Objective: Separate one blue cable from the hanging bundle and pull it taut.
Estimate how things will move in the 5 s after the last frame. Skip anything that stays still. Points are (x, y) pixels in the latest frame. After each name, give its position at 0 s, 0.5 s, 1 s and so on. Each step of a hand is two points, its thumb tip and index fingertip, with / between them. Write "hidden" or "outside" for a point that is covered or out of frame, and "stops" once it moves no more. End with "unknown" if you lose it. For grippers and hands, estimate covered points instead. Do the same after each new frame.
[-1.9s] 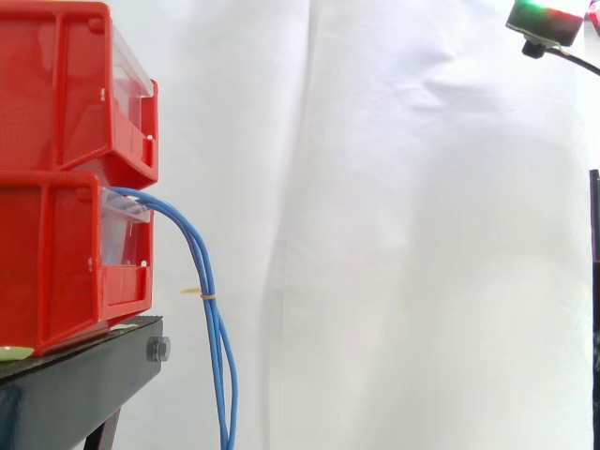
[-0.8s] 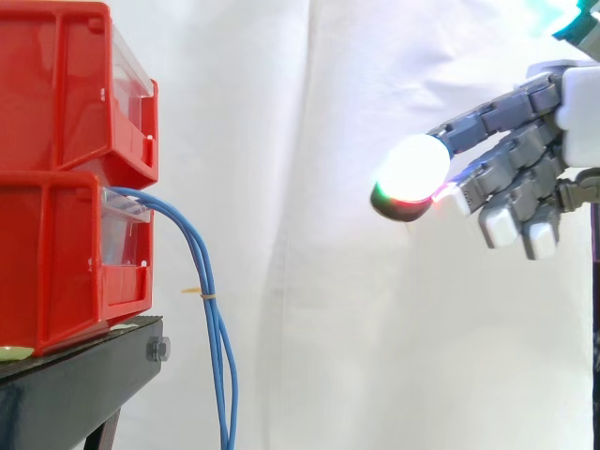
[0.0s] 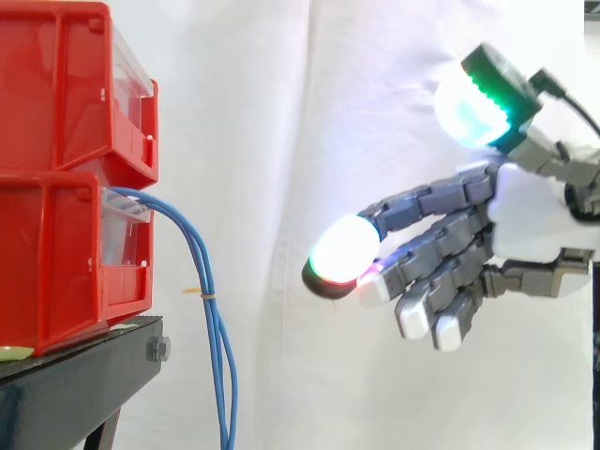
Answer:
blue cable: (209, 286) (209, 286) (209, 286) (209, 286) (209, 286) (211, 286) (217, 285) (225, 283) (222, 283) (220, 284) (217, 285)
tied blue cable bundle: (205, 288) (205, 288) (205, 288) (205, 288) (205, 288) (207, 288) (212, 287) (220, 285) (218, 285) stops
five-fingered robot hand: (462, 113)/(341, 254) (429, 143)/(304, 265) (367, 192)/(245, 300) (357, 231)/(231, 347) (350, 240)/(220, 368) (342, 225)/(209, 365) (337, 217)/(198, 367) (335, 223)/(197, 386) (315, 188)/(180, 355) (306, 202)/(184, 375) (302, 223)/(189, 393)

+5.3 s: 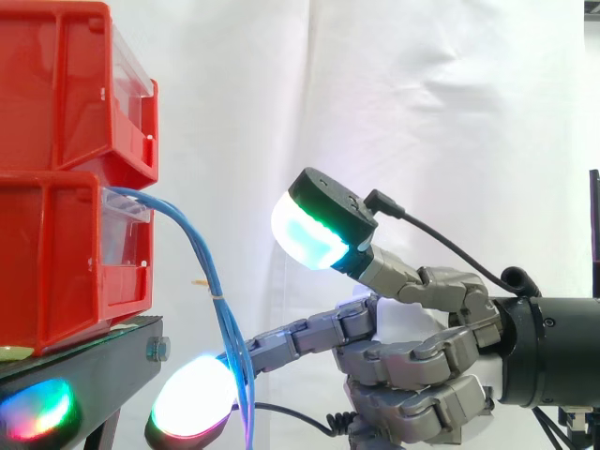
blue cable: (215, 285) (210, 286) (214, 285) (218, 285) (223, 284) (233, 281) (248, 272) (255, 265) (262, 259) (279, 247) (292, 238)
tied blue cable bundle: (213, 287) (208, 288) (211, 287) (215, 286) (220, 285) (230, 282) (247, 274) (252, 267) (258, 260) (271, 246) (282, 237)
five-fingered robot hand: (300, 234)/(191, 401) (296, 241)/(192, 403) (300, 233)/(194, 402) (303, 226)/(195, 401) (308, 216)/(200, 396) (321, 197)/(219, 373) (329, 157)/(229, 330) (335, 152)/(238, 322) (340, 146)/(247, 313) (338, 149)/(259, 289) (330, 171)/(274, 274)

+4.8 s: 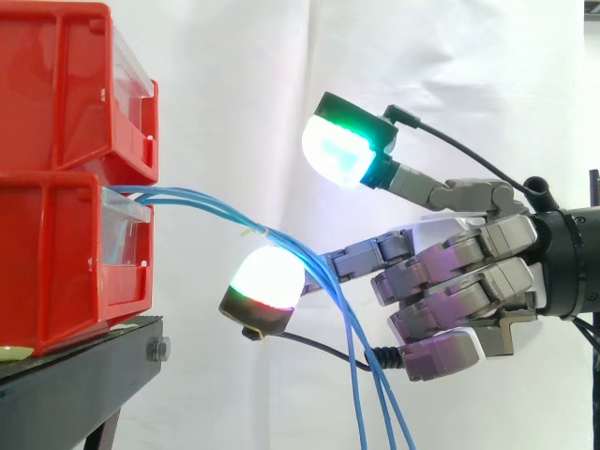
blue cable: (290, 241) (296, 233) (296, 231) (297, 232) (299, 238) (303, 240) (319, 241) (344, 235) (360, 239) (365, 250) (370, 255)
tied blue cable bundle: (280, 240) (285, 232) (285, 230) (282, 228) (276, 230) (279, 232) (293, 233) (312, 227) (326, 229) (335, 242) (343, 250)
five-fingered robot hand: (334, 154)/(269, 278) (324, 197)/(280, 268) (327, 202)/(284, 266) (323, 203)/(289, 265) (325, 227)/(287, 266) (329, 229)/(292, 267) (347, 227)/(310, 267) (372, 220)/(333, 263) (392, 224)/(349, 269) (409, 238)/(364, 287) (430, 251)/(380, 298)

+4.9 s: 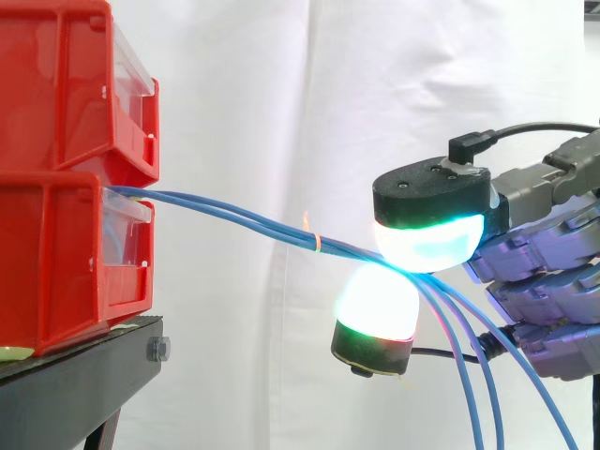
blue cable: (370, 256) (367, 251) (363, 247) (360, 244) stops
five-fingered robot hand: (426, 248)/(380, 298) (446, 261)/(382, 297) (436, 235)/(383, 296) (427, 210)/(383, 295) (442, 221)/(383, 295) (458, 233)/(382, 295) (453, 242)/(382, 295) (448, 251)/(382, 295) (450, 254)/(382, 295) (423, 194)/(382, 295) (426, 237)/(382, 296)

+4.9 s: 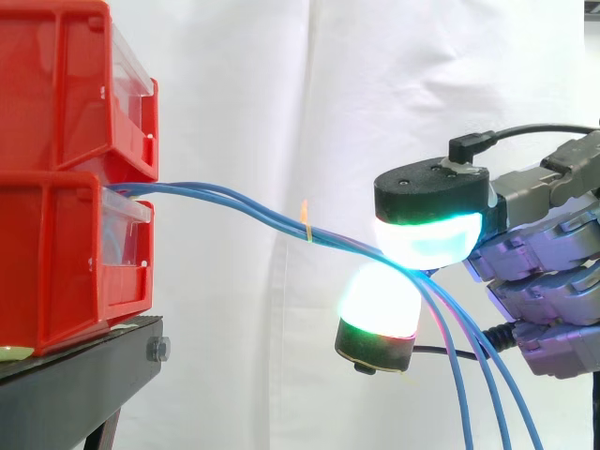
blue cable: (358, 246) (358, 246) (358, 246) (363, 244) (373, 242) (376, 240) (377, 241) (379, 240) (376, 242) (372, 246) (369, 250)
tied blue cable bundle: (342, 244) (342, 244) (342, 244) (345, 242) (351, 238) (354, 237) (353, 237) (351, 236) (343, 240) (335, 248) (326, 255)
five-fingered robot hand: (426, 246)/(382, 295) (426, 203)/(382, 296) (427, 206)/(382, 297) (439, 251)/(387, 295) (441, 221)/(397, 290) (430, 200)/(401, 289) (463, 229)/(403, 289) (457, 202)/(404, 289) (414, 209)/(402, 290) (417, 223)/(399, 292) (419, 237)/(395, 294)

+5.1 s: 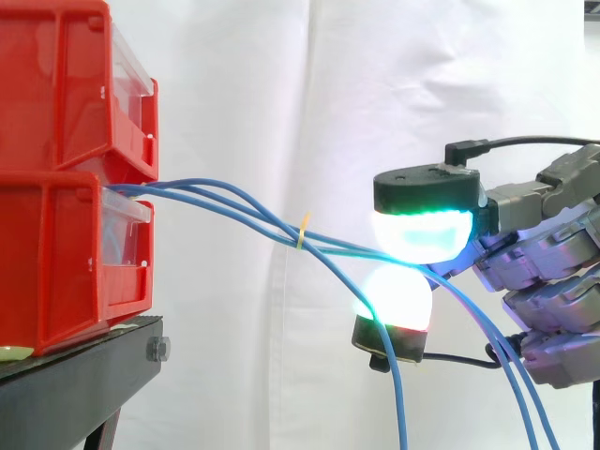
blue cable: (368, 250) (376, 252) (369, 249) (375, 257) (380, 254) (378, 265) (369, 261) (374, 255) (378, 249) (371, 238) (366, 229)
tied blue cable bundle: (324, 257) (317, 256) (312, 256) (314, 260) (301, 258) (269, 268) (265, 269) stops
five-fingered robot hand: (420, 240)/(395, 294) (439, 257)/(395, 294) (428, 216)/(396, 294) (420, 244)/(396, 296) (447, 263)/(396, 294) (406, 198)/(398, 298) (422, 222)/(395, 291) (424, 229)/(391, 287) (427, 235)/(388, 283) (421, 223)/(381, 270) (417, 215)/(376, 261)

